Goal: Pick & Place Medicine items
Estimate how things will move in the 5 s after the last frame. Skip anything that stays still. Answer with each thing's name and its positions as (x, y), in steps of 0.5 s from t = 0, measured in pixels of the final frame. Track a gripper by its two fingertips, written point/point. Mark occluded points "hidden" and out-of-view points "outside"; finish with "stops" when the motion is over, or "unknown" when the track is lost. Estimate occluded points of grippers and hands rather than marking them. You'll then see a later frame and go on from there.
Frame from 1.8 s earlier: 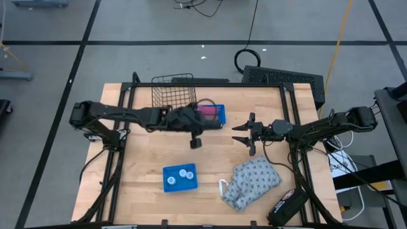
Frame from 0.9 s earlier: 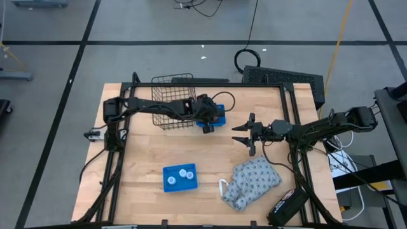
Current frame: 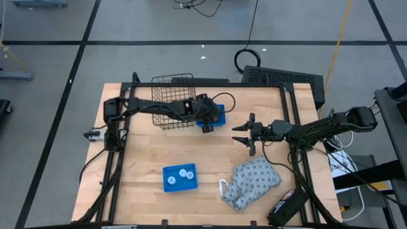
grey patterned fabric pouch: (251, 183) (251, 183) (251, 183) (251, 183) (245, 187) (241, 189) (240, 191) (238, 195) (235, 194) (228, 182) (225, 170)
robot's left gripper: (213, 109)/(215, 116) (213, 106)/(215, 114) (209, 111)/(211, 120) (207, 117)/(208, 125) (206, 118)/(208, 125) (207, 117)/(209, 125) (208, 116)/(210, 124) (208, 113)/(210, 121) (208, 113)/(210, 121) (213, 128)/(214, 135) (222, 142)/(221, 155)
robot's right gripper: (232, 137)/(232, 130) (232, 137)/(232, 130) (232, 139)/(232, 133) (262, 165)/(266, 159) (263, 175)/(268, 171) (257, 173)/(259, 169) (256, 176)/(257, 171) (252, 181)/(253, 175) (246, 178)/(246, 176) (243, 166)/(243, 164) (240, 156)/(240, 154)

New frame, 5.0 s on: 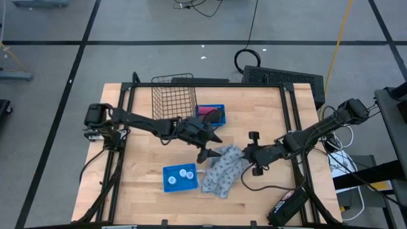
grey patterned fabric pouch: (225, 170) (222, 166) (220, 162) (218, 158) (209, 140) (188, 102) (177, 89) (177, 95) stops
robot's left gripper: (222, 142)/(221, 155) (226, 148)/(224, 159) (227, 145)/(226, 156) (227, 145)/(227, 154) (219, 137)/(219, 139) (185, 89)/(186, 91) (169, 69)/(170, 69) (177, 81)/(178, 82) (177, 85)/(180, 85) (177, 86)/(181, 86) (172, 82)/(177, 83)
robot's right gripper: (240, 156)/(240, 154) (237, 152)/(237, 150) (233, 147)/(233, 145) (233, 144)/(233, 142) (233, 145)/(234, 135) (240, 142)/(241, 132) (237, 144)/(238, 134) stops

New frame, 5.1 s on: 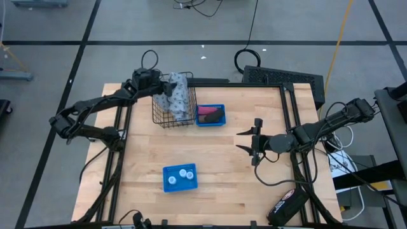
robot's left gripper: (172, 83)/(177, 84) (173, 85)/(177, 87) (170, 84)/(178, 87) (155, 73)/(162, 77) (139, 91)/(146, 98) (156, 109)/(157, 118) (155, 110)/(160, 121) stops
robot's right gripper: (236, 144)/(237, 135) (236, 144)/(237, 135) (236, 144)/(237, 135) (236, 144)/(237, 135) (236, 144)/(237, 135) (241, 133)/(243, 125) (251, 132)/(252, 124) (253, 132)/(254, 124) (253, 135)/(254, 127) stops

